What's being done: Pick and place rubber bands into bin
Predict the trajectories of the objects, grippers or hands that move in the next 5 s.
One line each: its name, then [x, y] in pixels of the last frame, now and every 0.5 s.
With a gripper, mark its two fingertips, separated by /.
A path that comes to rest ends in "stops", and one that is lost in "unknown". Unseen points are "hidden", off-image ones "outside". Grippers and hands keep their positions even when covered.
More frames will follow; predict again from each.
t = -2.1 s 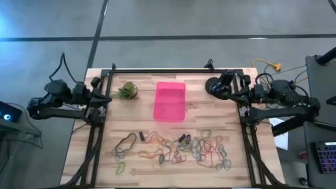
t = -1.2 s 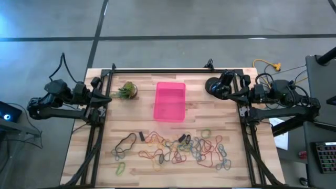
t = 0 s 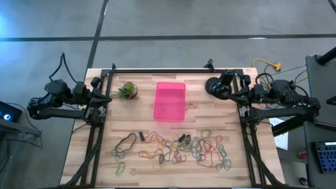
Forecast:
robot's left gripper: [119, 101]/[119, 101] [119, 101]/[119, 101] [115, 97]/[115, 97] [118, 112]/[118, 112] [117, 124]/[117, 124] [117, 121]/[117, 121] [122, 122]/[122, 122] [128, 122]/[128, 122] [138, 96]/[138, 96] [139, 99]/[139, 102] [147, 115]/[146, 120]
robot's right gripper: [227, 97]/[227, 97] [227, 98]/[227, 97] [221, 98]/[221, 98] [206, 110]/[205, 109] [208, 117]/[208, 116] [211, 116]/[210, 115] [208, 118]/[208, 118] [204, 123]/[204, 123] [205, 94]/[205, 94] [205, 98]/[206, 93] [196, 127]/[196, 122]

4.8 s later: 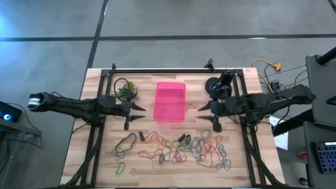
robot's left gripper: [146, 111]/[145, 116] [144, 120]/[143, 125] [142, 127]/[141, 132] [141, 125]/[140, 130] [139, 128]/[139, 132] [141, 132]/[140, 136] [142, 132]/[141, 136] [143, 132]/[142, 136] [145, 134]/[145, 138] [145, 135]/[145, 136] [147, 137]/[147, 137]
robot's right gripper: [198, 119]/[198, 114] [197, 133]/[197, 129] [199, 134]/[199, 131] [199, 135]/[199, 131] [199, 136]/[199, 130] [200, 138]/[200, 131] [201, 143]/[201, 135] stops

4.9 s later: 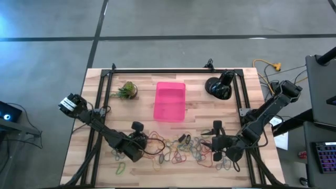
small black hair tie: [145, 136] [154, 128] [165, 102] [168, 103] [171, 108] [173, 110] stops
robot's left gripper: [146, 136]/[146, 136] [155, 127]/[155, 127] [165, 100]/[165, 100] [168, 103]/[168, 103] [168, 103]/[168, 103] [166, 103]/[166, 106] [158, 122]/[158, 126] [155, 130]/[154, 134] stops
robot's right gripper: [201, 142]/[201, 135] [201, 142]/[201, 135] [201, 142]/[201, 135] [201, 142]/[201, 135] [201, 142]/[201, 135] [202, 141]/[202, 134] [196, 143]/[195, 137] [188, 147]/[187, 141] [188, 143]/[187, 139] stops

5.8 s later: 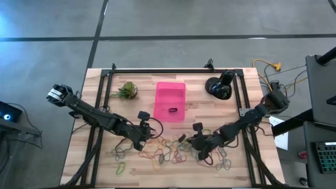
small black hair tie: [188, 140] [179, 121] [175, 109] [175, 103] [172, 113] [176, 113] stops
long black elastic band: [125, 143] [125, 143] [125, 143] [125, 143] [125, 143] [125, 143] [125, 143] [126, 143] [126, 143] hidden [156, 112]
robot's left gripper: [155, 131]/[154, 134] [155, 131]/[155, 134] [155, 131]/[154, 134] [154, 131]/[153, 134] [153, 130]/[152, 134] [135, 128]/[135, 131] [133, 131]/[133, 134] [132, 132]/[132, 135] [133, 132]/[133, 132] [147, 120]/[147, 120] [154, 102]/[154, 102]
robot's right gripper: [188, 141]/[188, 141] [176, 122]/[176, 122] [174, 104]/[174, 104] [174, 105]/[175, 102] [176, 107]/[177, 103] [174, 118]/[174, 113] [179, 139]/[177, 134] [184, 151]/[182, 147] stops

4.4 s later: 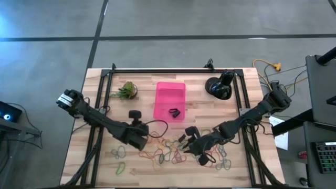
long black elastic band: hidden [152, 114] [171, 101] [167, 102] [168, 104] stops
robot's left gripper: [144, 123]/[144, 123] [152, 105]/[152, 105] [167, 92]/[167, 92] [168, 95]/[168, 95] [168, 94]/[168, 98] [166, 95]/[167, 100] [162, 100]/[162, 104] [153, 114]/[153, 119] [153, 118]/[153, 123] stops
robot's right gripper: [184, 151]/[183, 149] [184, 151]/[183, 149] [186, 151]/[185, 148] [186, 150]/[185, 148] [186, 150]/[185, 148] [186, 150]/[185, 148] [181, 145]/[181, 143] [179, 141]/[179, 138] [180, 142]/[178, 137] [180, 142]/[179, 137] [183, 139]/[183, 136]

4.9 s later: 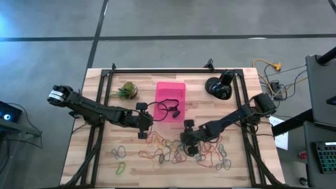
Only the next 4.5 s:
small black hair tie: [183, 137] hidden hidden hidden hidden [175, 110] stops
robot's left gripper: [153, 118]/[153, 123] [153, 118]/[153, 123] [153, 118]/[153, 123] [153, 118]/[153, 123] [153, 119]/[153, 123] [152, 120]/[152, 125] [149, 125]/[149, 130] [134, 139]/[134, 143] [122, 146]/[123, 150] [120, 144]/[121, 148]
robot's right gripper: [183, 139]/[182, 136] [183, 138]/[183, 137] [177, 134]/[177, 134] [172, 112]/[172, 112] [177, 103]/[177, 102] [177, 106]/[177, 102] [180, 120]/[180, 117] [186, 136]/[186, 133] stops

